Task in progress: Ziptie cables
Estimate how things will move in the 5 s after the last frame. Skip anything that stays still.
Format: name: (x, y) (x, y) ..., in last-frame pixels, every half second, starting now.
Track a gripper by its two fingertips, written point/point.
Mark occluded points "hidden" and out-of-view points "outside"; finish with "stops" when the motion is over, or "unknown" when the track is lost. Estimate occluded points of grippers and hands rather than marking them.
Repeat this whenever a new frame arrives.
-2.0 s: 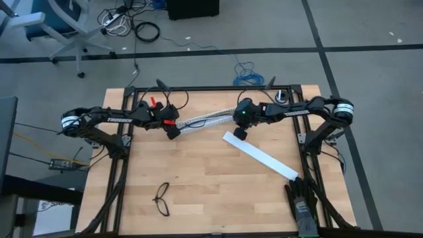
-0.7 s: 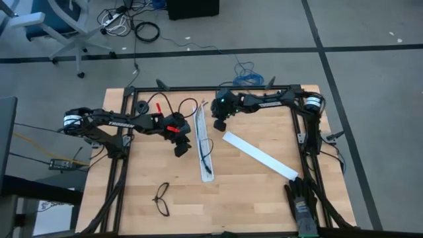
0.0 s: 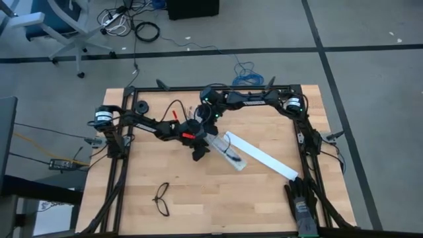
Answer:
white slotted cable duct: (217, 140) (219, 138) (218, 138) (213, 136) (203, 134) (201, 134) (199, 134) (199, 130) (201, 128) (201, 128) (204, 129)
flat white duct cover: (260, 155) (260, 155) (260, 155) (263, 152) (268, 147) stops
bundle of thin cables: (213, 135) (216, 134) (215, 134) (210, 133) (199, 131) (198, 131) (196, 132) (196, 128) (198, 126) stops
black zip tie: (227, 143) (231, 142) (230, 143) (236, 157) (231, 158) (227, 155) (224, 155) (227, 148) (235, 141) (235, 141) (234, 145)
robot's left gripper: (209, 145)/(210, 151) (209, 140)/(210, 147) (206, 122)/(208, 129) (203, 126)/(204, 133) (186, 124)/(188, 130) (184, 121)/(186, 127) (180, 127)/(183, 133) (181, 124)/(184, 130) (187, 124)/(190, 129) stops
robot's right gripper: (199, 128)/(199, 128) (222, 123)/(222, 123) (221, 148)/(221, 148) (226, 155)/(226, 155) (217, 142)/(217, 142) (227, 137)/(227, 137) (228, 140)/(228, 140) (228, 140)/(228, 140) (211, 133)/(211, 133) (207, 138)/(207, 138) (209, 130)/(209, 130)

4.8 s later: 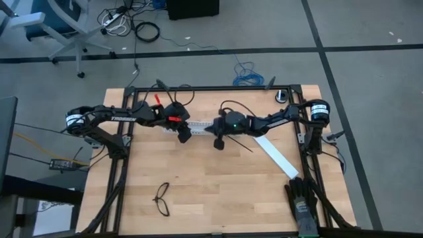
black zip tie: (235, 141) (232, 151) (232, 151) (233, 151) (233, 151) (233, 151) (233, 151) (231, 152) (226, 152) stops
robot's left gripper: (188, 124)/(191, 130) (195, 120)/(198, 125) (197, 121)/(199, 127) (213, 124)/(214, 131) (231, 123)/(231, 130) (228, 123)/(227, 130) (223, 116)/(223, 124) (203, 112)/(205, 120) (194, 126)/(196, 132) (192, 130)/(194, 136) (192, 129)/(194, 136)
robot's right gripper: (204, 130)/(204, 130) (210, 132)/(210, 132) (221, 127)/(221, 127) (250, 136)/(250, 136) (253, 137)/(253, 137) (251, 140)/(251, 140) (246, 144)/(246, 144) (229, 149)/(229, 149) (221, 142)/(221, 142) (223, 143)/(223, 142) (221, 146)/(221, 146)

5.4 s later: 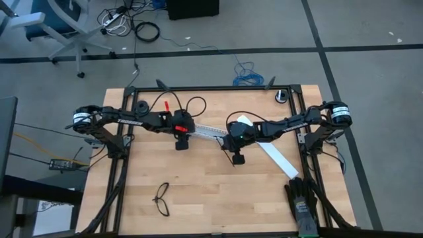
white slotted cable duct: (201, 132) (200, 131) (199, 130) (198, 131) (197, 129) (196, 128) stops
bundle of thin cables: (198, 130) (197, 133) (196, 132) (195, 132) (195, 131) (193, 129) (190, 128) stops
black zip tie: (225, 152) (219, 143) (219, 140) (223, 151) (224, 146) (222, 139) (221, 133) (212, 126) (207, 123) (210, 120) (216, 115)
robot's right gripper: (221, 149)/(221, 148) (219, 148)/(219, 148) (218, 138)/(218, 138) (224, 143)/(224, 141) (224, 143)/(222, 139) (220, 132)/(219, 128) (214, 135)/(214, 134) (211, 124)/(211, 124) (208, 123)/(208, 123) (206, 129)/(206, 128) (205, 128)/(205, 128)

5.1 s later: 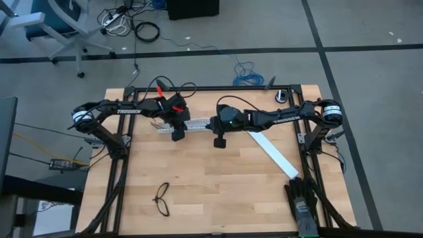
black zip tie: (217, 114) (216, 111) (215, 107) (214, 104) (216, 104) (217, 104) (221, 106) (226, 108) (220, 108) stops
robot's left gripper: (187, 129)/(187, 129) (188, 128)/(188, 128) (189, 126)/(190, 128) (189, 124)/(190, 129) (197, 119)/(198, 124) (219, 113)/(218, 118) (228, 114)/(227, 119) (241, 117)/(240, 122) (243, 99)/(243, 108) (239, 102)/(239, 111) (239, 110)/(239, 120)
robot's right gripper: (206, 128)/(206, 128) (209, 121)/(210, 116) (212, 115)/(214, 109) (227, 122)/(229, 117) (244, 126)/(246, 122) (245, 136)/(247, 133) (245, 134)/(247, 131) (245, 133)/(247, 130) (251, 134)/(253, 130) stops

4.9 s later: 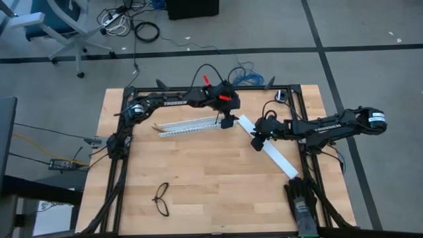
black zip tie: (220, 108) (220, 108) (219, 108) (218, 108) (218, 108) (212, 110) (205, 115) stops
robot's left gripper: (239, 108)/(239, 119) (232, 115)/(232, 125) (233, 115)/(233, 124) (234, 109)/(235, 119) (233, 114)/(234, 123) (228, 111)/(229, 117) (213, 118)/(214, 123) (221, 118)/(221, 124) (227, 111)/(229, 117) (227, 112)/(230, 122) (229, 119)/(229, 131)

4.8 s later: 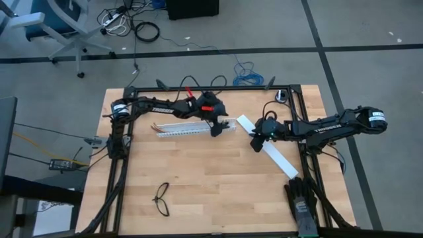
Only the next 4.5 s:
white slotted cable duct: (196, 128) (196, 128) (196, 128) (196, 128) (195, 128) (194, 127) (194, 127) (193, 126) (189, 124) (187, 123)
bundle of thin cables: (192, 128) (192, 128) (192, 128) (191, 128) (190, 127) (190, 127) (189, 126) (188, 126) (184, 123) (183, 122)
black zip tie: (204, 117) (202, 115) (202, 115) (201, 115) (200, 114) (200, 114) (199, 113) (198, 112) (196, 111) (194, 111)
robot's left gripper: (228, 116)/(230, 128) (227, 118)/(228, 130) (227, 119)/(228, 131) (224, 121)/(225, 131) (221, 122)/(222, 131) (221, 122)/(222, 131) (221, 122)/(222, 131) (221, 122)/(221, 131) (215, 124)/(214, 133) (213, 125)/(212, 133)
robot's right gripper: (249, 134)/(252, 131) (247, 135)/(249, 132) (247, 135)/(249, 131) (249, 129)/(252, 125) (245, 131)/(250, 124) (243, 128)/(249, 120) (245, 127)/(250, 119) (244, 127)/(249, 121) (242, 128)/(245, 124) (239, 130)/(244, 121)

